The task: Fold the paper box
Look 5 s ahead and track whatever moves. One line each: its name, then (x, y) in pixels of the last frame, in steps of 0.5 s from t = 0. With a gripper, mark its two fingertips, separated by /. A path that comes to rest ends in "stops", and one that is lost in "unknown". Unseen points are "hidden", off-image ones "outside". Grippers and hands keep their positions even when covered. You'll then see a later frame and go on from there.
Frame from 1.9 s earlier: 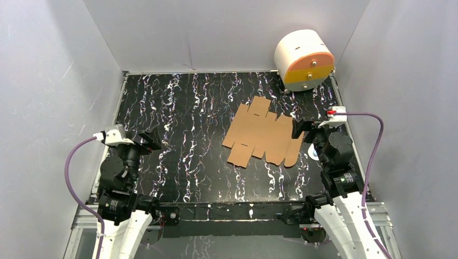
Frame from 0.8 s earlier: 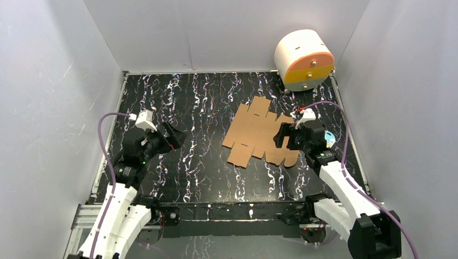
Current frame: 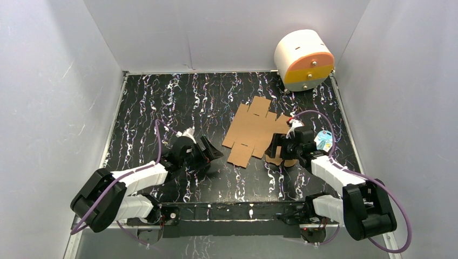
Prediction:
brown cardboard box blank: (263, 134) (259, 134) (258, 134) (258, 134) (256, 136) (247, 139) (236, 140) (235, 140) (233, 142) stops
robot's left gripper: (211, 162)/(222, 154) (208, 161)/(218, 153) (210, 160)/(216, 153) (217, 153)/(220, 148) (216, 151)/(216, 151) (203, 149)/(203, 148) (193, 149)/(193, 149) (188, 150)/(195, 145) (180, 146)/(194, 137) stops
robot's right gripper: (266, 151)/(281, 152) (253, 158)/(266, 158) (253, 149)/(268, 148) (255, 146)/(271, 144) (259, 145)/(275, 143) (265, 134)/(282, 133) (265, 140)/(281, 140) (262, 149)/(276, 149) (251, 160)/(266, 158) (260, 144)/(276, 143) (256, 154)/(271, 153)

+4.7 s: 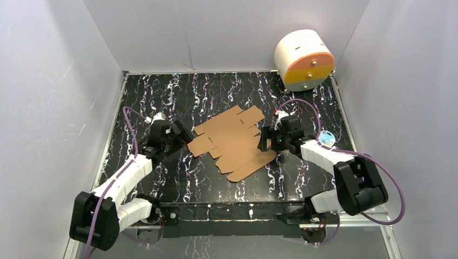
brown cardboard box blank: (233, 142) (231, 144) (229, 146) (228, 146) (227, 148) stops
robot's left gripper: (177, 146)/(192, 136) (177, 147)/(193, 137) (180, 134)/(195, 125) (184, 128)/(197, 118) (186, 126)/(199, 117) (191, 127)/(201, 118) (193, 124)/(202, 118) (198, 123)/(202, 119) (203, 119)/(204, 119) (207, 119)/(208, 119) (202, 117)/(207, 116)
robot's right gripper: (259, 146)/(275, 145) (250, 163)/(265, 161) (246, 148)/(261, 145) (232, 125)/(245, 123) (231, 131)/(243, 129) (230, 136)/(242, 134) (225, 128)/(237, 126) (226, 130)/(237, 128) (226, 130)/(237, 128) (226, 130)/(237, 128) (228, 128)/(241, 124)

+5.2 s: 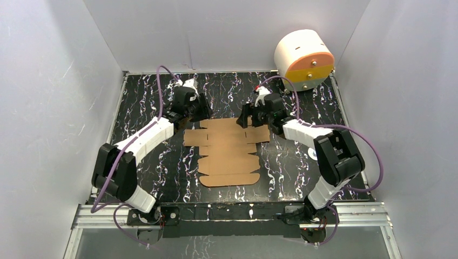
robot's left gripper: (204, 115)/(212, 113) (213, 123)/(224, 120) (215, 124)/(226, 121) (215, 124)/(226, 120) (215, 124)/(226, 120) (215, 124)/(226, 120) (209, 119)/(223, 115) (178, 132)/(192, 123) (177, 145)/(188, 135) (181, 143)/(188, 137) (185, 141)/(187, 140)
robot's right gripper: (238, 121)/(251, 118) (251, 121)/(262, 122) (248, 120)/(256, 122) (247, 120)/(252, 122) (242, 117)/(245, 118) (236, 119)/(239, 118) (238, 120)/(246, 118) (231, 130)/(241, 127) (228, 137)/(237, 135) stops

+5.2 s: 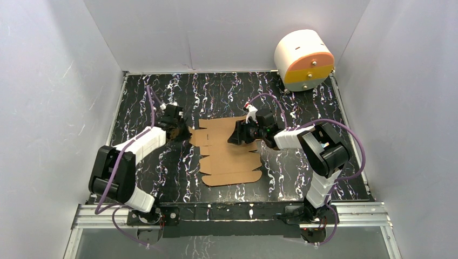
robot's left gripper: (188, 137)/(189, 137) (192, 135)/(193, 135) (198, 134)/(198, 134) (201, 133)/(202, 133) (213, 131)/(214, 131) (212, 133)/(215, 134) (180, 132)/(189, 129) (183, 136)/(192, 128) (194, 134)/(202, 127) (204, 131)/(213, 125) (208, 133)/(217, 128)

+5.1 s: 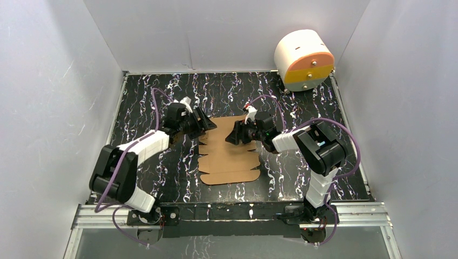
robot's left gripper: (205, 132)/(216, 126) (194, 142)/(205, 136) (195, 150)/(206, 143) (199, 150)/(208, 144) (210, 145)/(212, 143) (212, 146)/(215, 145) (209, 137)/(214, 135) (213, 128)/(227, 125) (214, 129)/(228, 126) (215, 129)/(229, 126) (212, 135)/(226, 132)
robot's right gripper: (226, 139)/(234, 136) (225, 140)/(234, 137) (227, 147)/(236, 144) (226, 147)/(234, 144) (226, 147)/(234, 144) (225, 147)/(233, 144) (227, 142)/(237, 138) (245, 119)/(256, 117) (248, 118)/(257, 119) (247, 118)/(249, 118) (242, 122)/(243, 121)

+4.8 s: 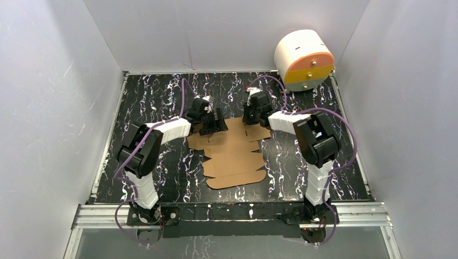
robot's left gripper: (214, 132)/(227, 129) (211, 137)/(225, 133) (209, 135)/(223, 132) (213, 135)/(226, 132) (215, 140)/(228, 136) stops
robot's right gripper: (244, 120)/(244, 120) (240, 121)/(241, 121) (239, 122)/(248, 118) (262, 128)/(271, 128) (266, 130)/(273, 132) (263, 131)/(268, 132) (263, 132)/(263, 132) (260, 131)/(260, 131) (258, 130)/(258, 130) (257, 132)/(257, 132) (252, 131)/(252, 131)

